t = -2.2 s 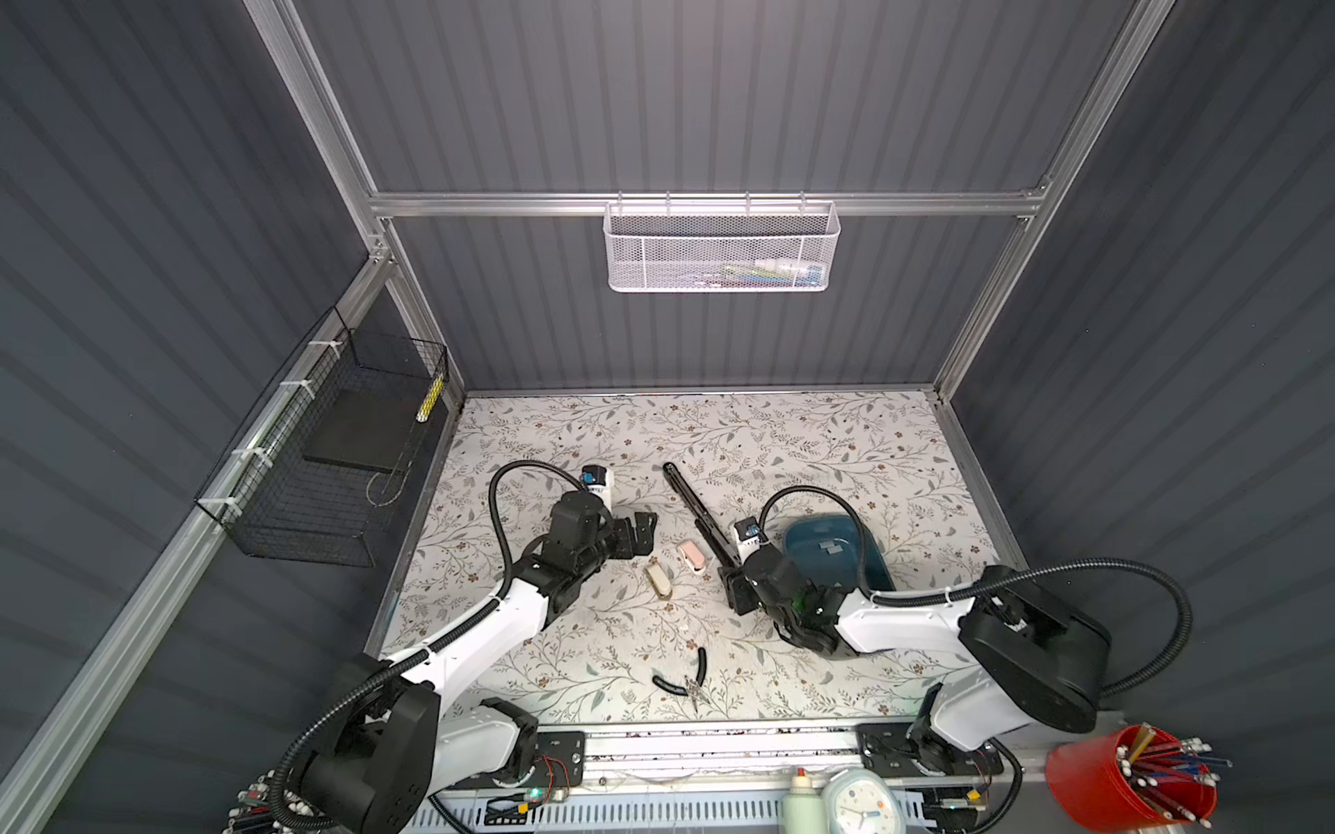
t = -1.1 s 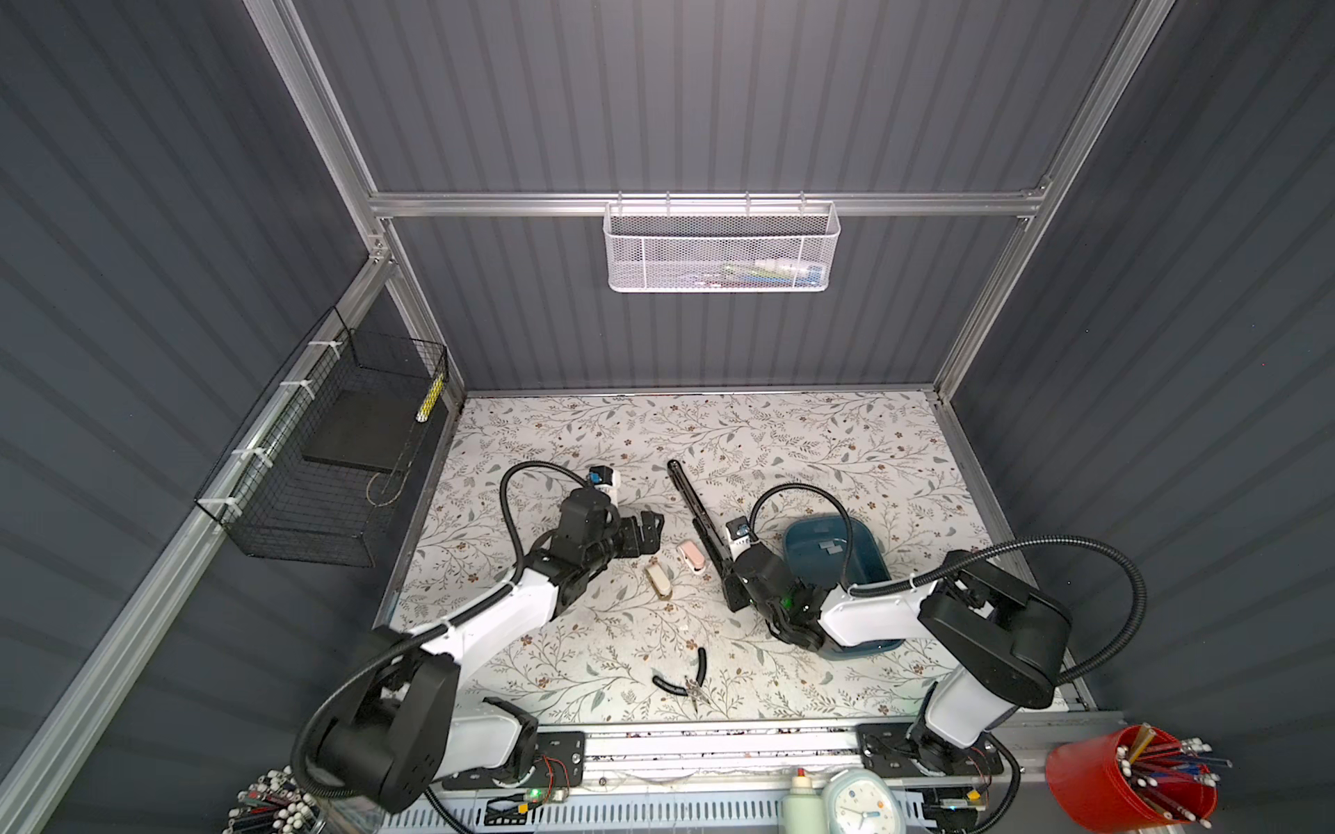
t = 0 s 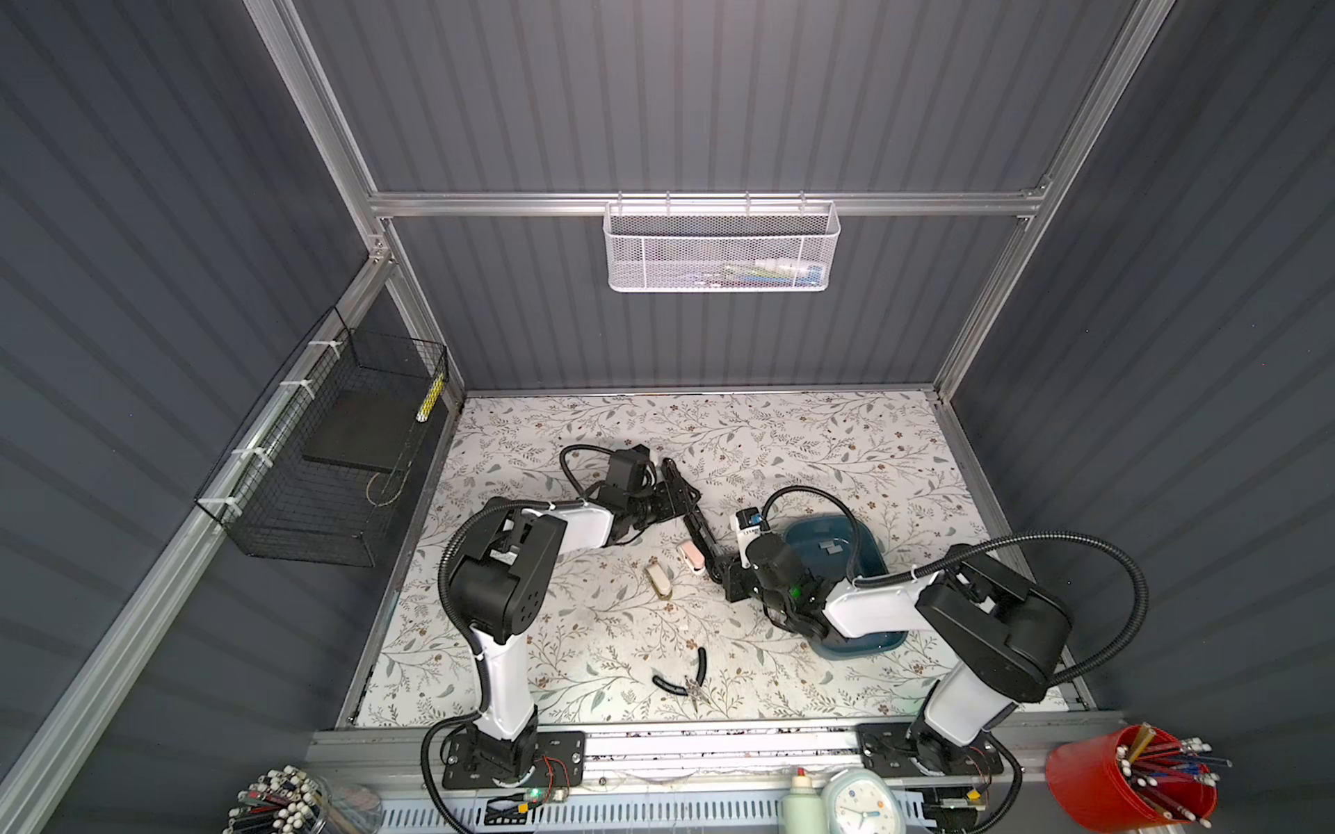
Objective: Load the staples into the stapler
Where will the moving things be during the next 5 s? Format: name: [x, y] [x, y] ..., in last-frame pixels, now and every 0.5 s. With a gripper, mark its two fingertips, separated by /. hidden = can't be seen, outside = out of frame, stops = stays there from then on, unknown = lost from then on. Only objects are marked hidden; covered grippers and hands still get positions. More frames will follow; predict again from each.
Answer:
black stapler: [699, 521] [699, 521] [697, 521] [695, 523] [692, 523] [690, 523] [689, 525] [691, 530] [696, 538] [701, 546] [704, 548]
robot's left gripper: [667, 508]/[700, 495] [672, 493]/[697, 480] [674, 488]/[691, 472] [673, 485]/[685, 469] [674, 486]/[683, 473] [669, 491]/[678, 480] [681, 473]/[693, 469] [687, 477]/[706, 478] [694, 485]/[718, 493] [702, 492]/[727, 507] [704, 493]/[730, 510]

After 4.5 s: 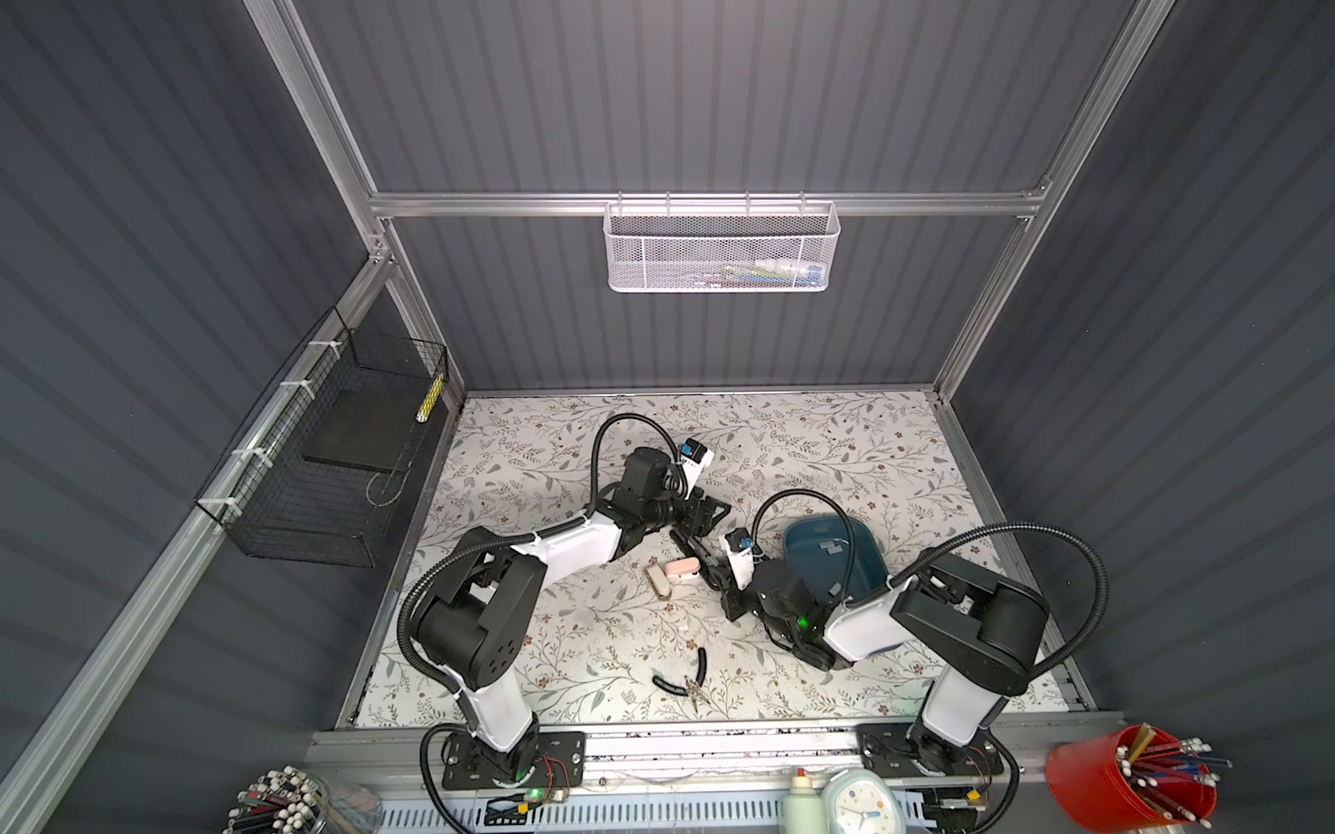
robot's left gripper: [702, 492]/[727, 507] [704, 493]/[730, 510] [709, 498]/[734, 518] [705, 503]/[737, 532] [707, 503]/[738, 536] [688, 492]/[726, 519] [654, 499]/[700, 507] [658, 508]/[700, 513] stops

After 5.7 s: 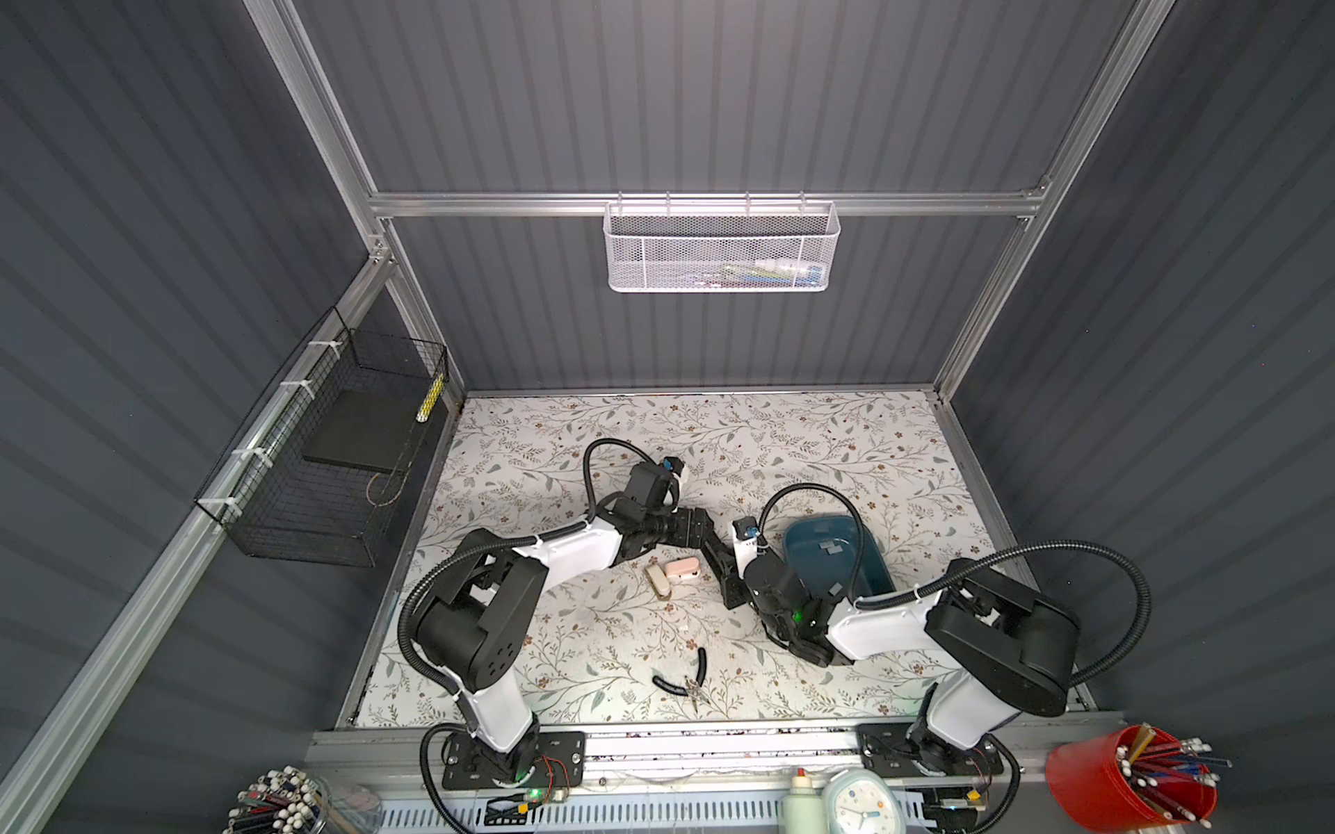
robot's left gripper: [676, 521]/[713, 526] [679, 523]/[713, 528] [681, 524]/[715, 528] [683, 526]/[716, 531] [683, 527]/[716, 531] [683, 527]/[716, 532] [682, 525]/[714, 529] [668, 530]/[698, 531] [669, 536]/[698, 539] [654, 512]/[695, 518] [557, 496]/[612, 488]
robot's right gripper: [717, 555]/[727, 552] [720, 556]/[728, 553] [723, 556]/[729, 554] [722, 556]/[727, 555] [714, 560]/[719, 559] [710, 556]/[722, 554] [707, 553]/[716, 552] [709, 555]/[717, 555] [709, 555]/[715, 555] [701, 526]/[740, 520] [837, 438]/[900, 450]

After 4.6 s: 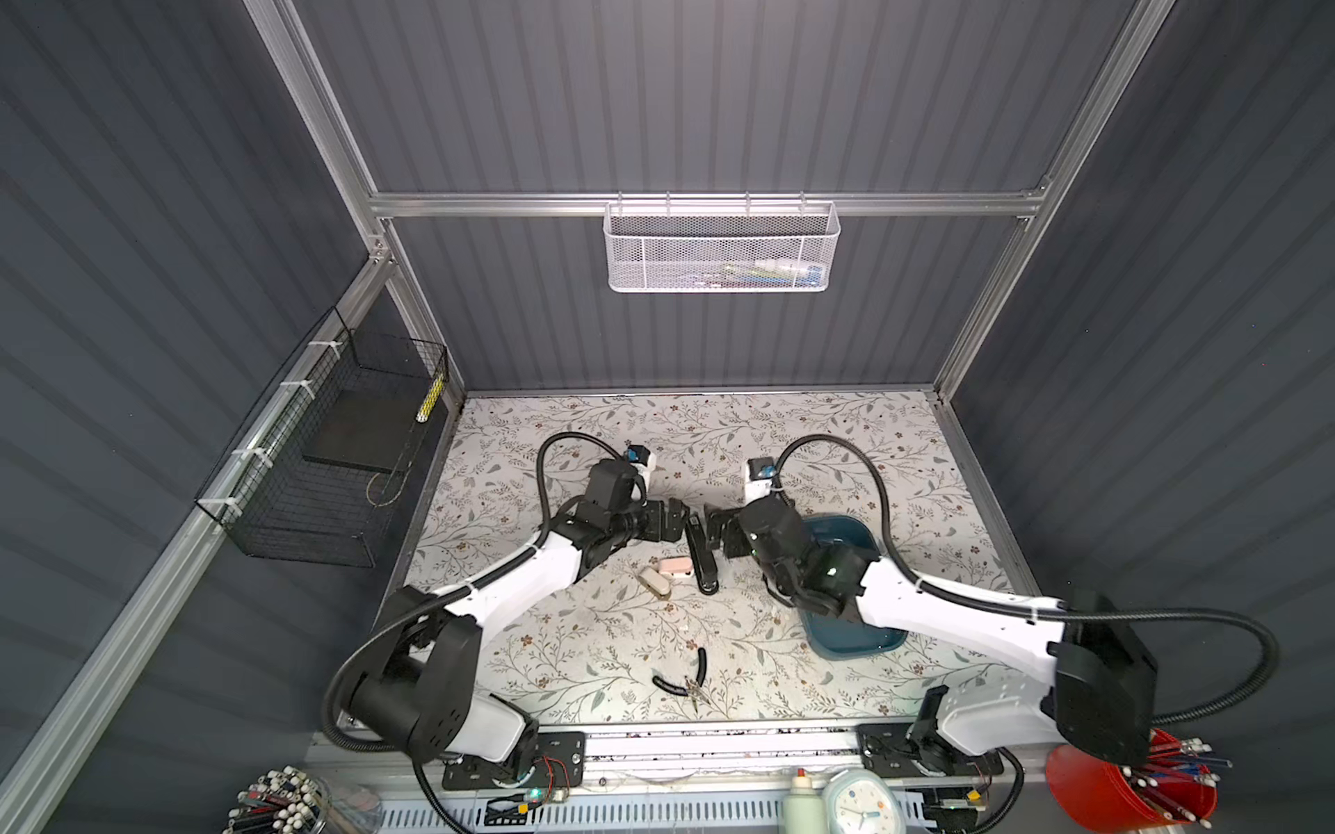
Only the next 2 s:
robot's left gripper: [640, 505]/[686, 510] [538, 507]/[594, 496] [507, 535]/[561, 527] [496, 524]/[548, 515] [503, 510]/[553, 500]
robot's right gripper: [707, 505]/[759, 499] [862, 444]/[925, 457] [904, 506]/[959, 524] [880, 498]/[931, 508] [877, 488]/[928, 497]

